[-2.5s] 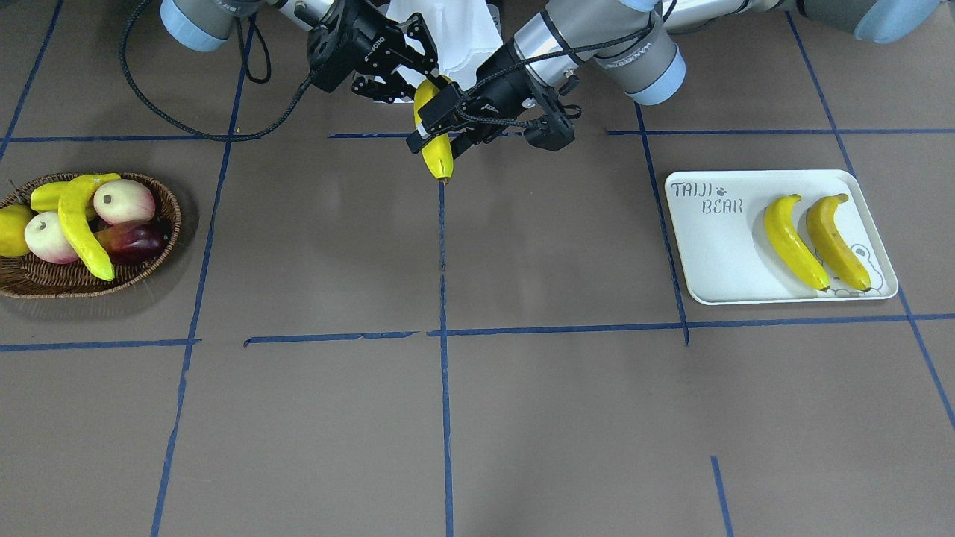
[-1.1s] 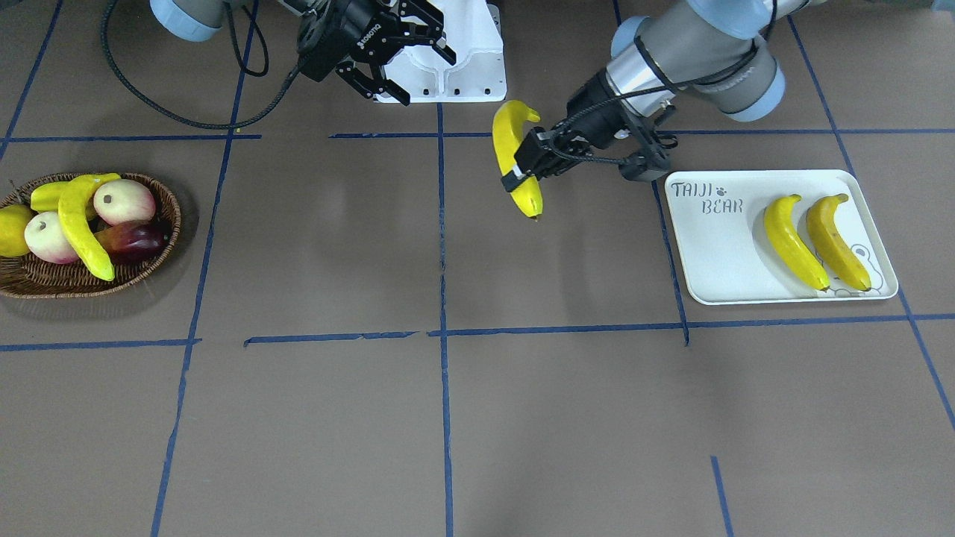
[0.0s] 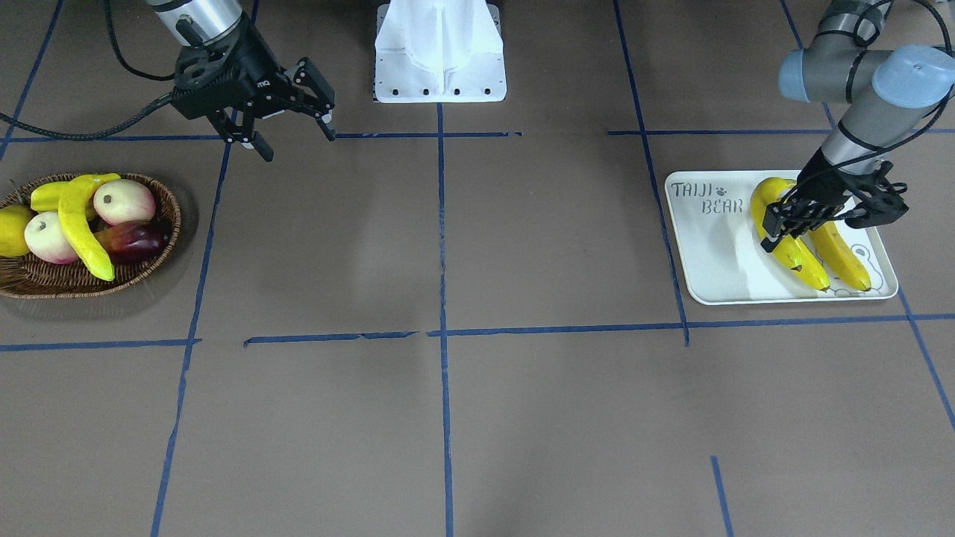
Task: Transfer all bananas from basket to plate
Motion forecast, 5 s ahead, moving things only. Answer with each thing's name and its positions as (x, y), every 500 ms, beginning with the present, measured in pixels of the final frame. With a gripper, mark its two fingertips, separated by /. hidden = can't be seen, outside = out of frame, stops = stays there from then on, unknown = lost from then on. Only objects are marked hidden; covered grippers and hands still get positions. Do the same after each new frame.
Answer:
yellow banana: (776, 222) (764, 239) stops
bright yellow banana: (82, 224) (82, 224) (82, 224) (82, 224) (82, 224) (82, 224) (82, 224) (82, 224) (82, 224) (83, 228) (52, 218)
robot's left gripper: (778, 246)/(764, 248) (780, 252)/(757, 257) (779, 243)/(738, 251) (765, 231)/(722, 239) (748, 233)/(705, 243) (741, 233)/(699, 243) stops
robot's right gripper: (334, 139)/(277, 158) (313, 145)/(255, 163) (274, 156)/(215, 172) (176, 154)/(114, 172) (125, 163)/(71, 179) (107, 166)/(60, 179) (85, 188)/(38, 195) (99, 201)/(51, 207) (102, 202)/(55, 207) (100, 206)/(73, 209) (80, 199)/(58, 202)

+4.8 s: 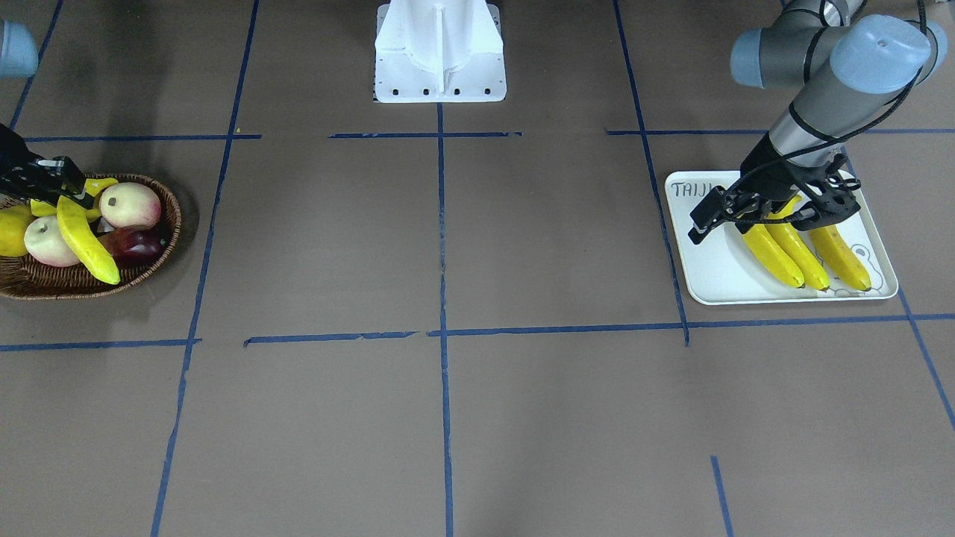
bright yellow banana: (84, 230) (22, 206) (37, 205) (235, 193) (328, 179) (356, 165) (385, 150) (399, 143) (399, 142) (400, 141) (487, 157)
robot's left gripper: (737, 230)/(695, 240) (737, 230)/(695, 239) (719, 231)/(677, 240) (630, 211)/(598, 220) (544, 175)/(517, 183) (480, 159)/(450, 166) (439, 159)/(408, 163) (414, 150)/(382, 152) (401, 157)/(387, 158) (402, 160)/(390, 160) (451, 178)/(438, 179)
robot's right gripper: (95, 206)/(74, 208) (37, 177)/(14, 181) (83, 177)/(58, 184) (264, 165)/(240, 170) (364, 135)/(339, 140) (398, 117)/(373, 124) (403, 113)/(378, 121) (404, 112)/(380, 119) (400, 96)/(375, 104) (409, 73)/(354, 95) (371, 64)/(314, 87)

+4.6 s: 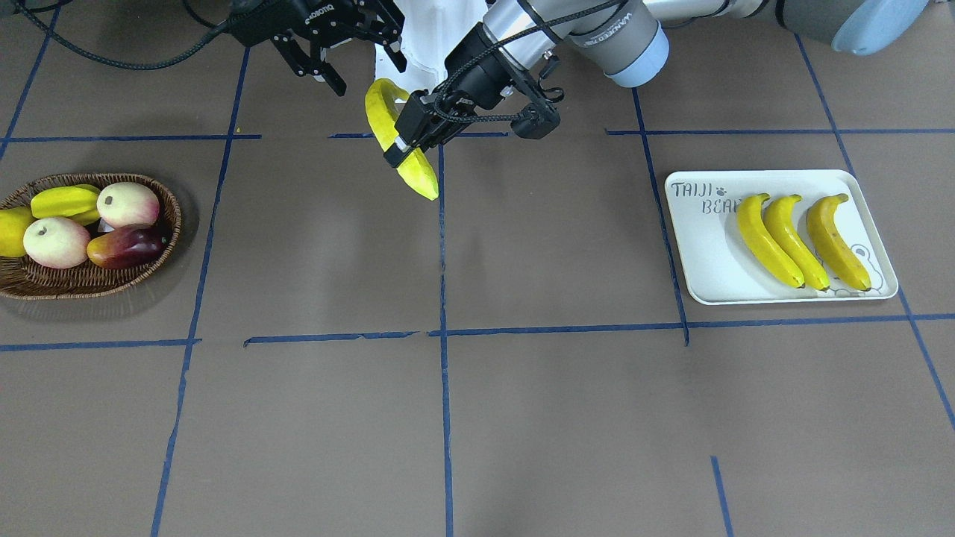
bright yellow banana: (400, 140) (523, 164) (646, 188) (714, 216) (719, 236) (723, 238) stops
robot's left gripper: (404, 161)/(392, 162) (495, 188)/(482, 189) (653, 214)/(639, 216) (732, 224)/(717, 228) (747, 224)/(712, 235) (797, 221)/(749, 230) outside/(905, 205) outside outside outside outside
robot's right gripper: (407, 69)/(350, 92) (338, 68)/(281, 91) (199, 108)/(138, 130) (159, 128)/(96, 148) (156, 132)/(93, 151) (123, 150)/(58, 167) outside outside outside outside outside

